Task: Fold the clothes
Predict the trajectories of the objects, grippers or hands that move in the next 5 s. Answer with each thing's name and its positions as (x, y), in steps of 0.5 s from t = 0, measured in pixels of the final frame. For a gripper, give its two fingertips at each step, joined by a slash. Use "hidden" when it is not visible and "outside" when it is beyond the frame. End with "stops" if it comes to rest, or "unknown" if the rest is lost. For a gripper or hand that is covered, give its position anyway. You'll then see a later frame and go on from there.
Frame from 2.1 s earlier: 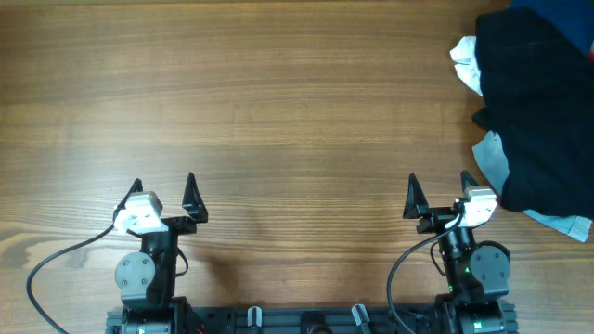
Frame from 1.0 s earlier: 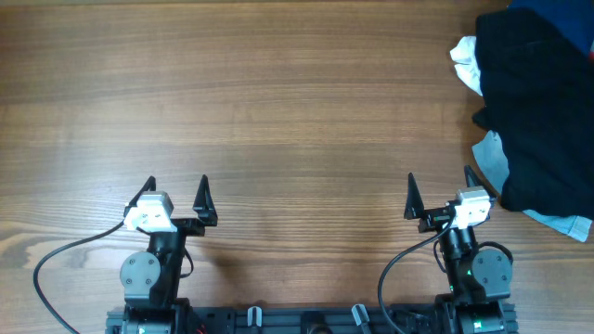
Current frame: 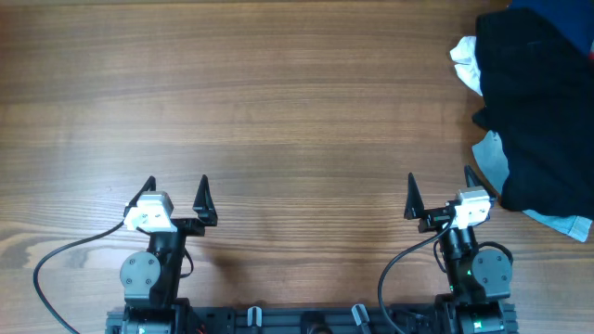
robot's left gripper: (154, 178)/(202, 177) (154, 178)/(202, 177) (154, 178)/(202, 177) (154, 178)/(202, 177) (154, 178)/(202, 177) (154, 178)/(202, 177) (154, 178)/(202, 177) (160, 168)/(210, 175) (172, 120)/(220, 125) (193, 88)/(236, 81) (201, 94)/(241, 86)
robot's right gripper: (412, 175)/(464, 167) (412, 175)/(464, 167) (412, 175)/(464, 167) (412, 175)/(464, 167) (412, 175)/(464, 167) (412, 175)/(464, 167) (412, 175)/(464, 167) (422, 167)/(479, 157) (413, 125)/(471, 107) (380, 71)/(427, 54) (424, 66)/(469, 74)

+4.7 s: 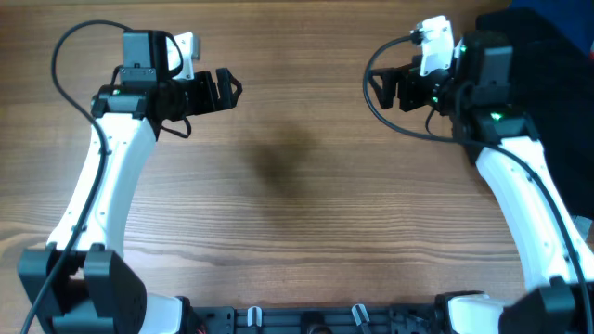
robot's left gripper: (199, 96)/(240, 88) (201, 92)/(241, 84) (201, 89)/(241, 82) (201, 90)/(241, 81) (201, 82)/(241, 73) (163, 79)/(200, 64) stops
robot's right gripper: (370, 74)/(412, 59) (468, 66)/(511, 80) (479, 97)/(513, 107) (502, 104)/(502, 104) (494, 62)/(494, 62) (369, 34)/(373, 33) (431, 73)/(471, 67) (468, 114)/(506, 113) (481, 120)/(513, 124) (485, 128)/(513, 133) (494, 128)/(521, 133)

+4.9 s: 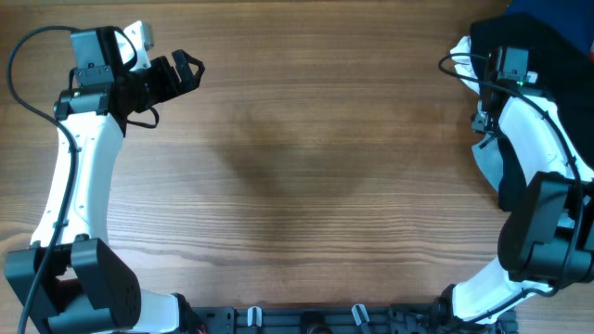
black shorts: (539, 116) (537, 113) (489, 113) (397, 132) (353, 151) (353, 151) (353, 152) (351, 152) stops
robot's left gripper: (165, 82)/(202, 67) (165, 82)/(201, 67) (157, 78)/(194, 62) (133, 81)/(169, 61) (133, 81)/(168, 61) (188, 69)/(227, 61) (283, 143)/(283, 143) (276, 169)/(277, 169) (244, 93)/(278, 84) (235, 89)/(265, 86) (235, 87)/(262, 88)
robot's right gripper: (495, 125)/(522, 131) (506, 131)/(506, 131) (439, 35)/(440, 35) (266, 80)/(266, 80) (225, 137)/(247, 116) (359, 65)/(396, 56) (428, 44)/(461, 44) (417, 49)/(447, 51) (402, 69)/(429, 71) stops

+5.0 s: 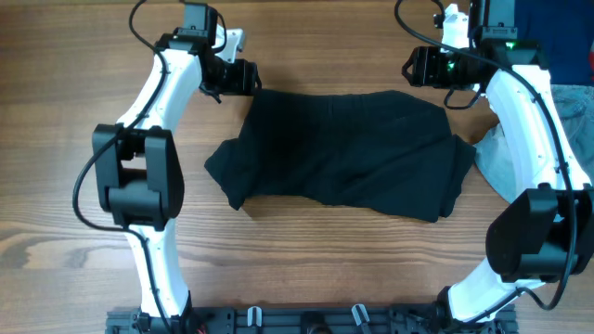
black shorts: (347, 152) (347, 152) (347, 152) (340, 148) (327, 140) (325, 138) (324, 137) (321, 132) (282, 110) (224, 102) (245, 92)
robot's left gripper: (235, 86)/(262, 87) (247, 95)/(274, 97) (265, 105)/(265, 105) (264, 74)/(264, 74) (261, 50)/(261, 50) (260, 52)/(261, 52) (259, 56)/(259, 56) (250, 49)/(250, 49) (216, 19)/(216, 19) outside outside
robot's right gripper: (405, 70)/(433, 72) (406, 70)/(434, 72) (407, 69)/(435, 71) (406, 70)/(433, 71) (398, 67)/(421, 68) (392, 80)/(414, 81) (383, 88)/(394, 88) (396, 81)/(397, 81) outside (483, 2)/(483, 1) (484, 5)/(484, 5)

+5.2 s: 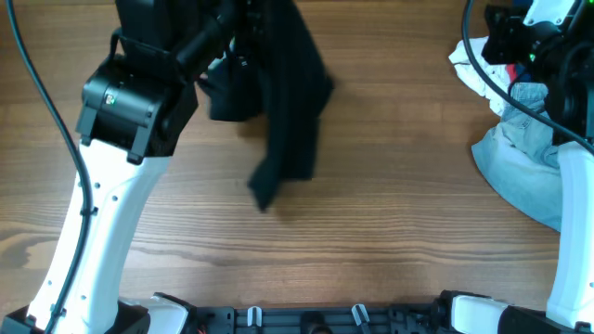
black shorts: (277, 83) (287, 65) (265, 97) (300, 55) (303, 50) (302, 51) (301, 53) (302, 51) (314, 64) (323, 100) (311, 147)
robot's left gripper: outside outside outside outside outside outside outside outside outside outside (139, 43)/(139, 43)
robot's right gripper: (489, 8)/(489, 8) (474, 14)/(478, 13) (369, 86)/(388, 65) (314, 94)/(329, 69) (271, 106)/(293, 89) (290, 95)/(314, 80) (305, 104)/(333, 83) (305, 95)/(310, 92) (393, 27)/(393, 27) (528, 34)/(529, 34) (508, 64)/(509, 64)

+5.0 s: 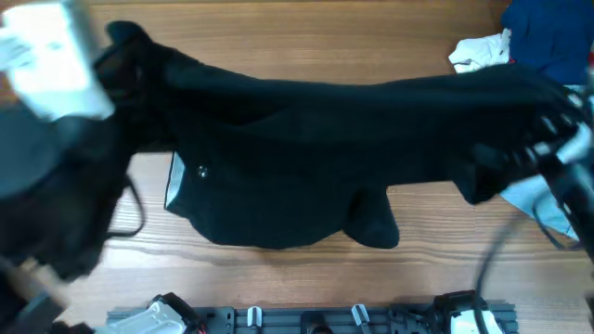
black shorts: (311, 147) (295, 141) (286, 139) (283, 121) (283, 121) (284, 121) stops
robot's left gripper: (139, 43)/(139, 43) (174, 55)/(175, 54) (205, 35)/(205, 35) (175, 1)/outside (202, 41)/(244, 24) (213, 49)/(255, 36) (200, 53)/(241, 40) (177, 83)/(223, 67) (200, 129)/(240, 116) (209, 171)/(243, 155) (215, 181)/(244, 165)
robot's right gripper: (508, 64)/(509, 64) (392, 45)/(393, 45) (362, 49)/(362, 48) (341, 12)/outside (336, 30)/(375, 14) (350, 66)/(382, 60) (377, 65)/(412, 66) (383, 66)/(422, 68) (360, 131)/(396, 135) (339, 159)/(380, 156) (343, 179)/(372, 179)

